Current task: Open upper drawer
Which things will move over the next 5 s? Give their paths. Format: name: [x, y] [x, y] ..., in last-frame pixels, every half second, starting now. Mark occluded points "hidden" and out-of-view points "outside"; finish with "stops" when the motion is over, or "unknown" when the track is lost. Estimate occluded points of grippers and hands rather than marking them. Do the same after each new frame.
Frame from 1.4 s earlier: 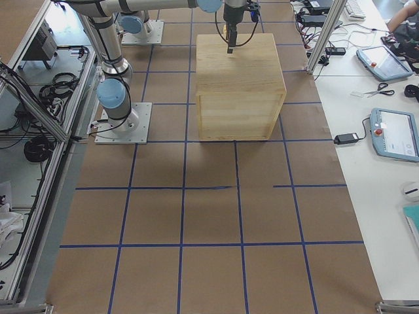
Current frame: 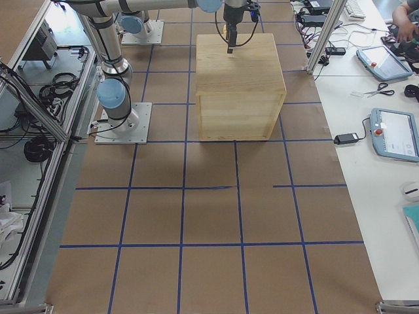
wooden upper drawer: hidden hidden hidden hidden hidden hidden hidden hidden [234, 50] [234, 45] [233, 38]

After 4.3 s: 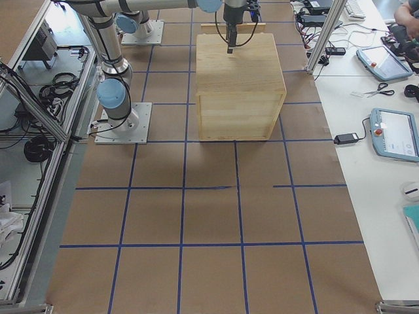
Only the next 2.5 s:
wooden upper drawer: [234, 47] [233, 40] [233, 36] stops

